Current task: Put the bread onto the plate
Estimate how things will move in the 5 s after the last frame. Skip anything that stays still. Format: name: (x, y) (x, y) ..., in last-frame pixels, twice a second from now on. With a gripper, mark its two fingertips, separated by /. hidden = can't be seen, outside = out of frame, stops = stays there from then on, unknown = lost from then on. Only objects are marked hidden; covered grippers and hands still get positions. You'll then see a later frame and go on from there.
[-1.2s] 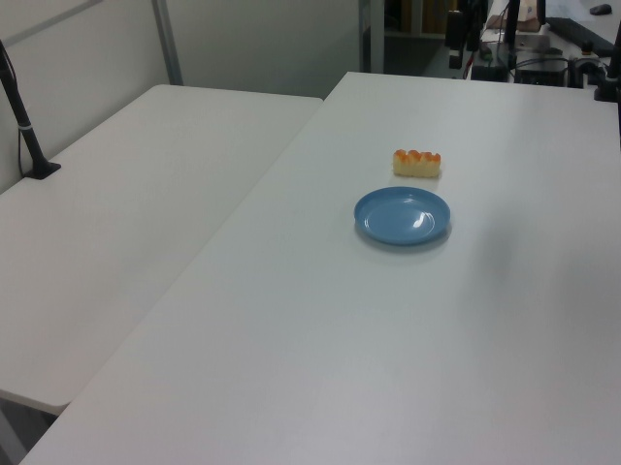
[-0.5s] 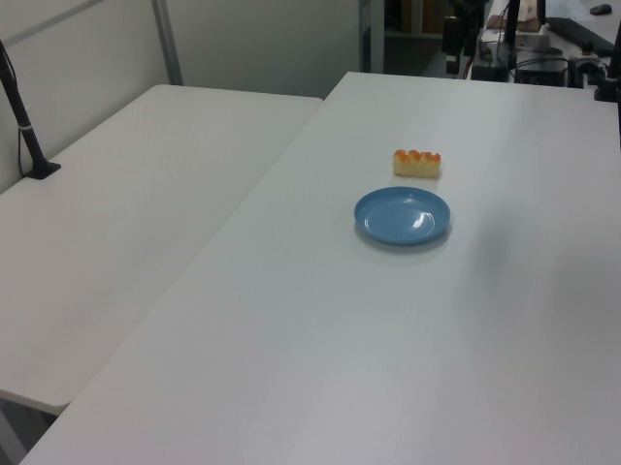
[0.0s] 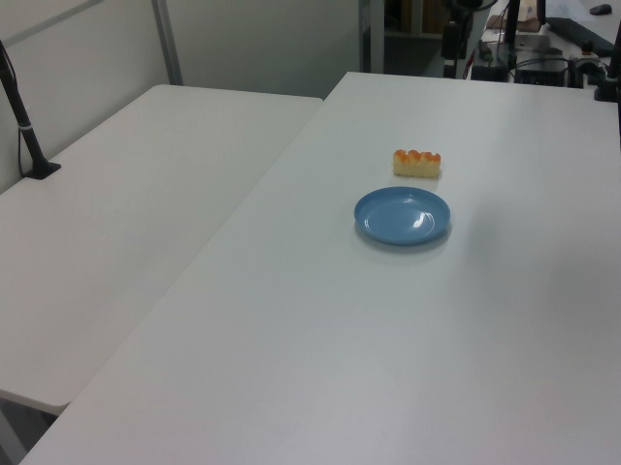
yellow bread with orange top: (416, 164) (416, 164) (416, 164) (416, 164) (415, 163) (407, 160) (398, 180) (396, 206) (396, 213) stops
gripper: (459, 60)/(449, 77) (442, 86)/(431, 105) (437, 117)/(426, 136) (430, 141)/(420, 162) (422, 163)/(415, 176) (411, 158)/(407, 167) (401, 186)/(396, 197) (403, 198)/(394, 218) (398, 172)/(385, 197) (432, 105)/(417, 130) (460, 71)/(443, 92)

